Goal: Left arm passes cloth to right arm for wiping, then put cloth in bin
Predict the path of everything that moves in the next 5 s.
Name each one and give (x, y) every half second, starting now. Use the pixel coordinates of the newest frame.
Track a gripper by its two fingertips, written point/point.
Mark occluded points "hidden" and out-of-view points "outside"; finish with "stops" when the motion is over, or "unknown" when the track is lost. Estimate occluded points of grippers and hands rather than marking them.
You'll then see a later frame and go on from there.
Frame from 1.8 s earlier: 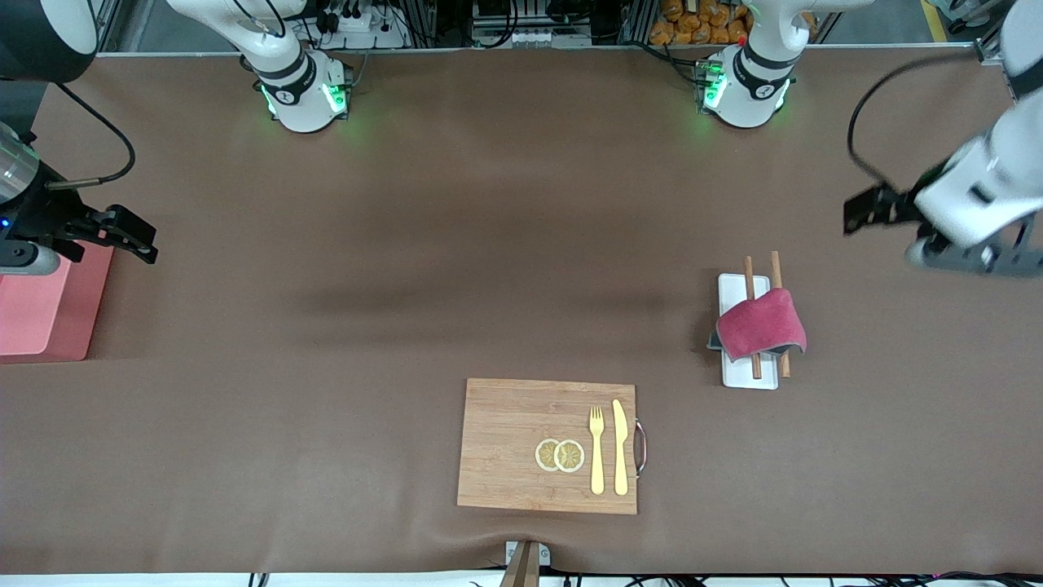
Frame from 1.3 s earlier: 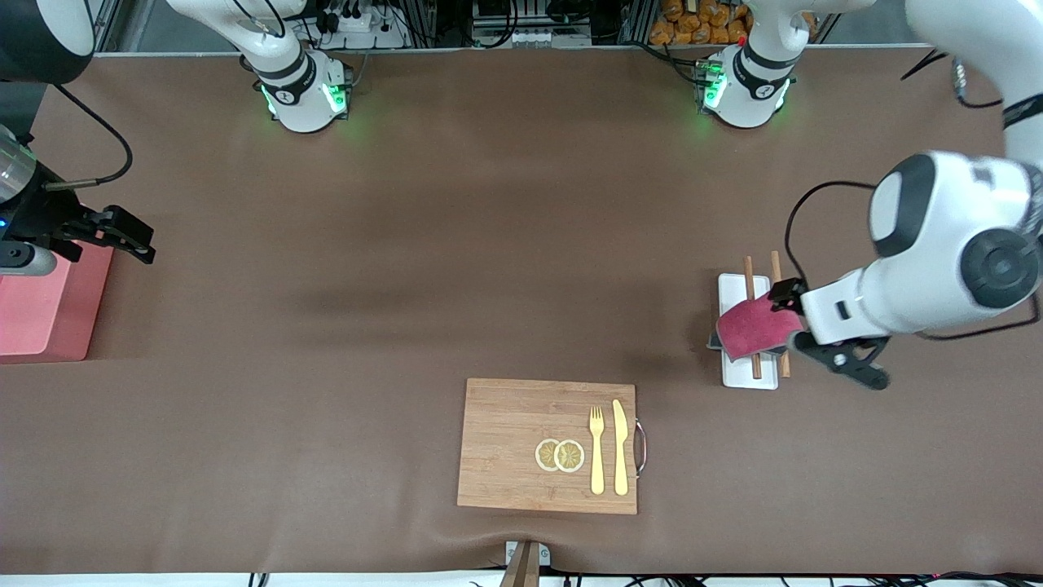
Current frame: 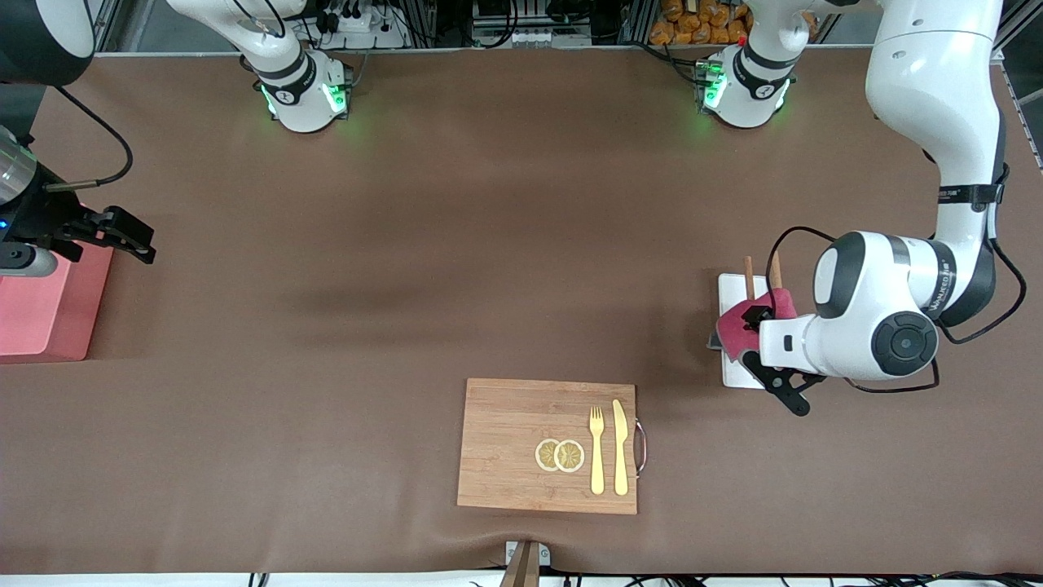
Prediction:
pink cloth: (759, 324) (759, 324) (758, 324) (756, 328) (696, 305) (536, 273) (438, 236) (421, 220) (420, 215) (416, 209) (411, 212)
robot's left gripper: (749, 326)/(785, 361) (757, 325)/(784, 351) (775, 335)/(777, 338) (791, 326)/(793, 327) (715, 298)/(717, 299) (548, 256)/(550, 257) (442, 213)/(443, 214) (409, 196)/(411, 197) (409, 197)/(411, 198) (413, 201)/(414, 202) (410, 204)/(439, 214)
robot's right gripper: (82, 255)/(149, 257) (82, 255)/(149, 257) (83, 255)/(150, 257) (97, 251)/(163, 252) (122, 237)/(183, 247) (215, 197)/(253, 233) (304, 186)/(326, 238) (374, 192)/(396, 243) (419, 184)/(439, 227) (430, 202)/(432, 206) (425, 210)/(426, 212)

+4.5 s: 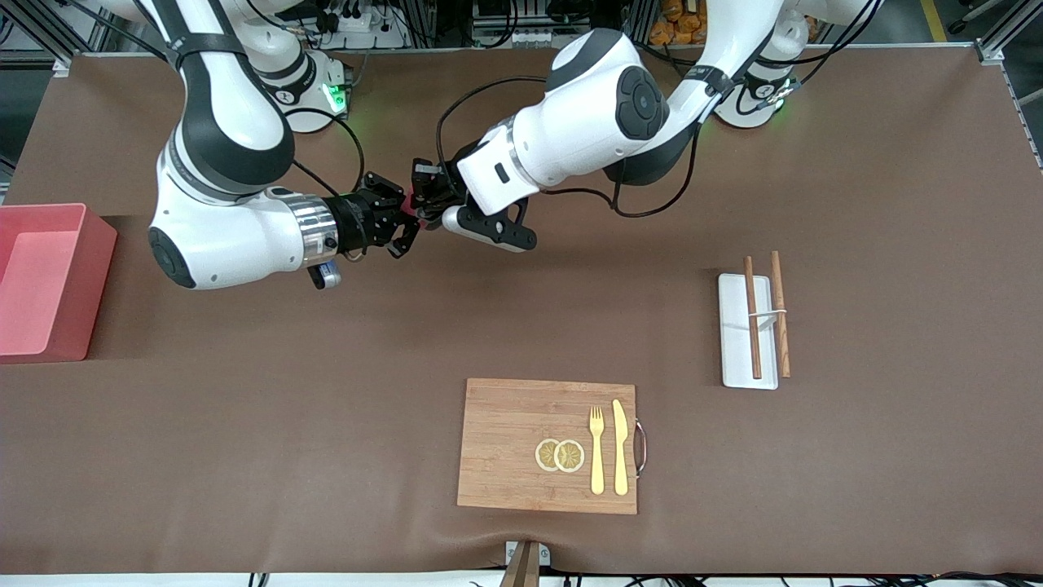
pink cloth: (416, 209) (411, 212) (417, 254) (390, 293) (274, 307) (161, 311) (211, 311) (298, 311) (411, 300) (341, 312) (168, 301)
robot's left gripper: (413, 202)/(414, 202) (414, 207)/(446, 218) (556, 283)/(608, 287) (689, 279)/(748, 275) (810, 225)/(876, 222) (839, 190)/(908, 195) (840, 199)/(908, 204) (862, 208)/(930, 211) (847, 216)/(914, 219) (834, 216)/(901, 221) (857, 216)/(925, 221)
robot's right gripper: (429, 203)/(431, 206) (423, 212)/(425, 214) (405, 258)/(407, 260) (387, 295)/(389, 296) (254, 308)/(256, 309) (141, 314)/(143, 314) (163, 310)/(165, 309) (279, 319)/(282, 320) (411, 298)/(413, 299) (342, 313)/(344, 314) (165, 306)/(167, 306)

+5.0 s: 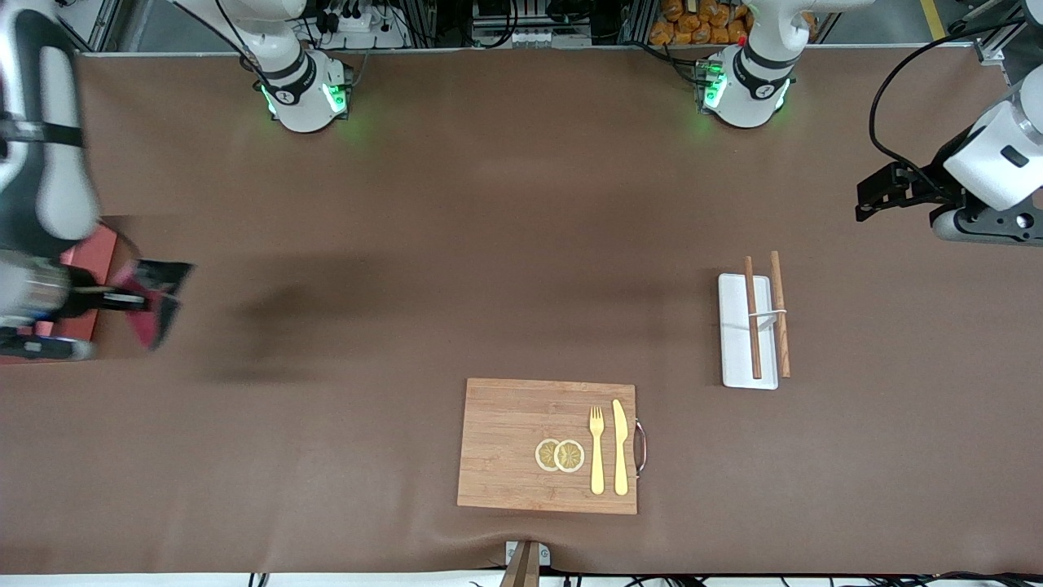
pink cloth: (152, 300) (95, 295) (38, 291) (24, 289) (33, 289) stops
robot's left gripper: (859, 216)/(927, 221) (869, 217)/(936, 221) (841, 212)/(907, 220) (838, 211)/(905, 219) (834, 206)/(900, 213) (830, 205)/(897, 213) (838, 223)/(908, 230) (866, 226)/(937, 234) stops
robot's right gripper: (148, 304)/(150, 304) outside outside outside/(17, 285) outside outside/(7, 250) (23, 256)/(77, 253) (100, 235)/(162, 245) (95, 247)/(156, 247) (55, 256)/(117, 254) (58, 250)/(123, 245)

